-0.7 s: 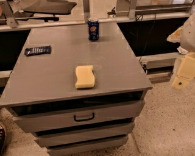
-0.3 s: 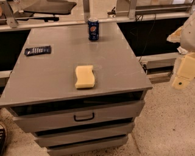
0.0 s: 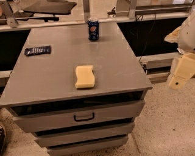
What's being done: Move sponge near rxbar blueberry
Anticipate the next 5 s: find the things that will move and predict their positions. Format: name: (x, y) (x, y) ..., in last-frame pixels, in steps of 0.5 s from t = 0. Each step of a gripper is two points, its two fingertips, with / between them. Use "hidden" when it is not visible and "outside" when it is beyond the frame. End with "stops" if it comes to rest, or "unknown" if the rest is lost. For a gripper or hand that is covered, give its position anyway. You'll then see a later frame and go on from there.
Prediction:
yellow sponge: (85, 77) (85, 77) (85, 77) (85, 77) (85, 77) (85, 77) (86, 75) (94, 65) (99, 59) (91, 57) (74, 48)
robot gripper with yellow fingers: (172, 90)/(165, 40) (133, 87)/(137, 42) (103, 86)/(114, 47) (83, 89)/(97, 53) (76, 93)/(91, 60) (78, 90)/(86, 65) (81, 83)/(86, 66) (88, 69)/(92, 58) (91, 60)/(96, 53) (84, 58)/(89, 50) (67, 50)/(71, 42)

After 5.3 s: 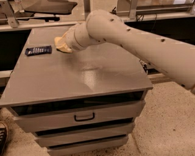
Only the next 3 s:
yellow sponge: (64, 45) (57, 46) (56, 46) (58, 48) stops
robot gripper with yellow fingers: (57, 47)/(61, 39) (51, 48)/(55, 40) (50, 49)/(54, 41) (51, 55)/(54, 39) (53, 64)/(60, 30) (58, 63)/(69, 24) (69, 62)/(83, 21)

